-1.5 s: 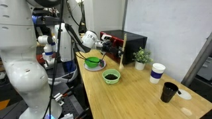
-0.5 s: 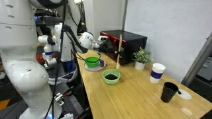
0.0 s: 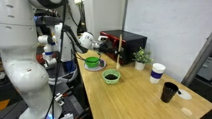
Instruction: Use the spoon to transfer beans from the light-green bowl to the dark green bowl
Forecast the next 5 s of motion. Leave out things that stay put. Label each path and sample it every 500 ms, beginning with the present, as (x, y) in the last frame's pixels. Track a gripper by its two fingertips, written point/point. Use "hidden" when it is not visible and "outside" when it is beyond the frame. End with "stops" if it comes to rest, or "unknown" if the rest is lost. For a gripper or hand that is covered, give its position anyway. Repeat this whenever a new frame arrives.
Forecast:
wooden spoon: (120, 53) (119, 55) (119, 57) (118, 59) (118, 60) (118, 62) (119, 61) (120, 61) (121, 60) (119, 60) (118, 60)
gripper: (121, 53)/(120, 53) (121, 53)/(120, 53) (120, 54)/(120, 54) (119, 59)/(119, 59) (119, 61)/(119, 61) (119, 61)/(119, 61) (119, 60)/(119, 60) (121, 60)/(121, 60) (121, 60)/(122, 61) (119, 60)/(120, 60) (118, 60)/(119, 60)

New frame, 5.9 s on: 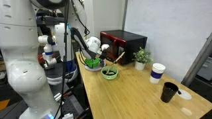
wooden spoon: (115, 62) (116, 64) (117, 65) (118, 65) (119, 63) (119, 61) (117, 59) (114, 57) (109, 55) (107, 54) (107, 54)
small portion of black beans: (106, 73) (105, 73) (105, 73) (105, 73) (106, 70) (107, 67) (105, 65) (102, 63) (98, 60) (96, 57) (96, 56)
gripper: (115, 63)/(116, 63) (115, 65)/(116, 65) (116, 66)/(117, 67) (118, 66)/(119, 67) (118, 64)/(119, 65) (119, 60)/(120, 61) (117, 58)/(118, 60) (114, 57)/(115, 58) (109, 55)/(110, 56) (107, 54)/(107, 55) (106, 53)/(106, 55)

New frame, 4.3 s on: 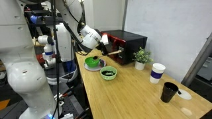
gripper: (108, 54)/(108, 56) (106, 54)/(106, 55) (107, 53)/(107, 55) (108, 53)/(108, 54) (108, 54)/(108, 55) (108, 53)/(108, 55) (108, 53)/(108, 55) (108, 53)/(108, 55) (108, 54)/(108, 55) (106, 54)/(105, 56) (104, 54)/(104, 55)

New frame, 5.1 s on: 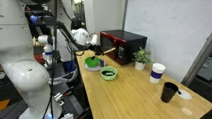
wooden spoon: (103, 53) (101, 53) (99, 51) (98, 49) (97, 48) (97, 48) (97, 47) (97, 46) (96, 46) (94, 46) (93, 45)
small portion of black beans: (93, 58) (92, 59) (91, 59) (91, 60) (92, 61) (92, 63) stops
gripper: (103, 53)/(103, 55) (101, 52)/(101, 54) (100, 51)/(100, 52) (98, 49)/(98, 50) (98, 48)/(98, 50) (98, 48)/(98, 49) (98, 47)/(97, 48) (97, 46)/(97, 47) (97, 45)/(96, 46) (95, 45)/(95, 45) (94, 45)/(94, 45)

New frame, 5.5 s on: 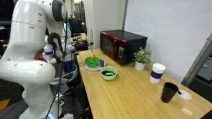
wooden spoon: (92, 44) (91, 43) (90, 42) (91, 42) (91, 41) (91, 41) (94, 39) (99, 38) (103, 39) (106, 40) (107, 42)
gripper: (93, 44)/(93, 44) (92, 42)/(91, 42) (91, 41)/(90, 41) (91, 41)/(90, 40) (92, 40)/(91, 40) (92, 40)/(91, 40) (94, 38)/(94, 38) (101, 38)/(101, 39) (104, 38)/(104, 39) (107, 40)/(106, 42) (107, 42)/(107, 44)

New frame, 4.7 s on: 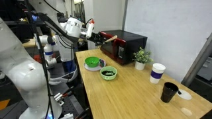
wooden spoon: (107, 41) (107, 43) (112, 47) (116, 54) (116, 60) (116, 60) (116, 60) (116, 63) (117, 68) (119, 75) (122, 82)
gripper: (107, 41)/(107, 43) (108, 42)/(107, 44) (112, 44)/(111, 46) (118, 54)/(115, 55) (118, 62)/(116, 62) (116, 60)/(114, 60) (118, 60)/(115, 60) (119, 62)/(116, 62) (119, 68)/(116, 68) (122, 76)/(119, 76) (124, 83)/(122, 82)

